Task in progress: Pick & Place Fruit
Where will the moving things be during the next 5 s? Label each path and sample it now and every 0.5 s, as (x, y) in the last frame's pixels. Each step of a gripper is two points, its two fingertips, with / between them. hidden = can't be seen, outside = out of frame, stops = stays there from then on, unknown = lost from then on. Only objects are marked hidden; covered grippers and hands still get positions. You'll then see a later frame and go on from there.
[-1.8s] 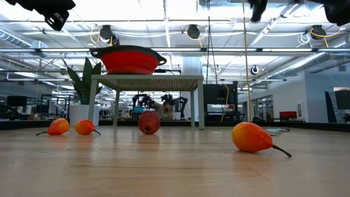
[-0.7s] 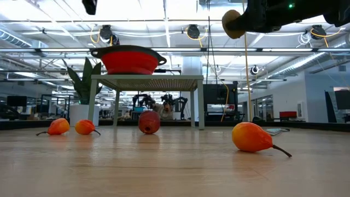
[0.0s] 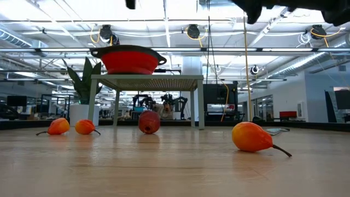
robot's right gripper: outside outside outside outside outside outside outside outside/(213, 1) outside/(213, 5) outside/(220, 7) (246, 1)/(245, 2)

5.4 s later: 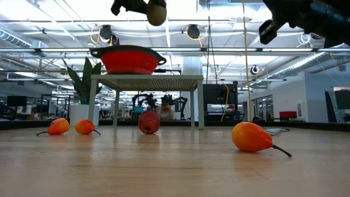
brown kiwi: (156, 12) (155, 29) (153, 38) (154, 32) (142, 33) (137, 33) (130, 37) (129, 41) (141, 48) hidden hidden
robot's left gripper: (156, 12)/(164, 5) (155, 30)/(162, 25) (152, 38)/(159, 34) (156, 28)/(160, 29) (145, 29)/(147, 35) (139, 33)/(142, 38) (134, 33)/(138, 33) (128, 44)/(135, 41) (142, 51)/(150, 45) (142, 57)/(150, 51) (140, 58)/(151, 51)
robot's right gripper: outside (259, 6)/(259, 6) (256, 22)/(256, 22) (256, 27)/(256, 27) stops

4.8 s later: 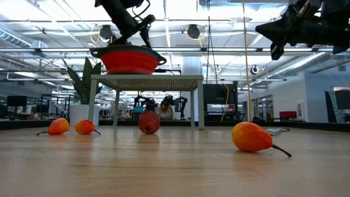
robot's left gripper: (141, 58)/(151, 51) (140, 59)/(151, 51) (137, 38)/(146, 27) (126, 20)/(133, 6) (119, 8)/outside (126, 27)/(137, 12) (128, 34)/(142, 20) (128, 41)/(147, 28) (144, 68)/(168, 57) (139, 88)/(162, 81) (138, 91)/(160, 85)
robot's right gripper: (256, 30)/(256, 30) (256, 30)/(256, 30) (256, 30)/(256, 30) (256, 30)/(256, 30) (256, 30)/(256, 30) (255, 37)/(255, 37) (255, 38)/(255, 38) (274, 25)/(274, 25) (285, 53)/(285, 53) (280, 57)/(280, 57) (280, 58)/(280, 58)

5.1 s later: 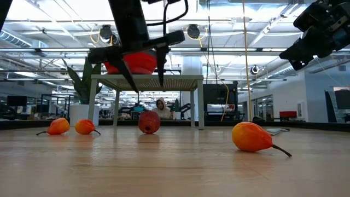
dark red pomegranate: (149, 122) (149, 122) (148, 122) (147, 122) (146, 122) (146, 122) (146, 122) (147, 106) (155, 53) hidden hidden
robot's left gripper: (137, 93)/(159, 87) (134, 107)/(156, 101) (141, 124)/(163, 118) (138, 124)/(161, 120) (139, 134)/(157, 131) (139, 134)/(158, 131) (140, 133)/(157, 131) (139, 118)/(157, 115) (153, 65)/(168, 56) (178, 7)/outside outside
robot's right gripper: (280, 58)/(280, 58) (278, 54)/(278, 54) (277, 56)/(277, 56) (275, 67)/(275, 67) (271, 81)/(271, 81) stops

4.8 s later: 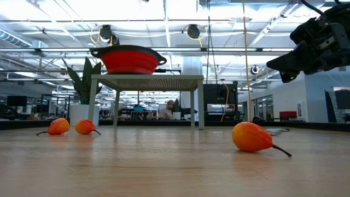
dark red pomegranate: hidden hidden hidden hidden hidden hidden (167, 4) (150, 33) hidden hidden hidden
robot's left gripper: outside outside outside outside outside outside (166, 11)/(175, 5) (146, 44)/(154, 40) (133, 57)/(141, 54) (129, 60)/(138, 57) (128, 60)/(139, 57)

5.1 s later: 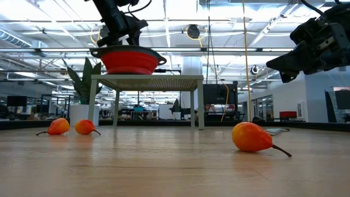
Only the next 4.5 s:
robot's left gripper: (128, 60)/(139, 57) (130, 35)/(140, 29) outside outside outside outside outside outside outside outside

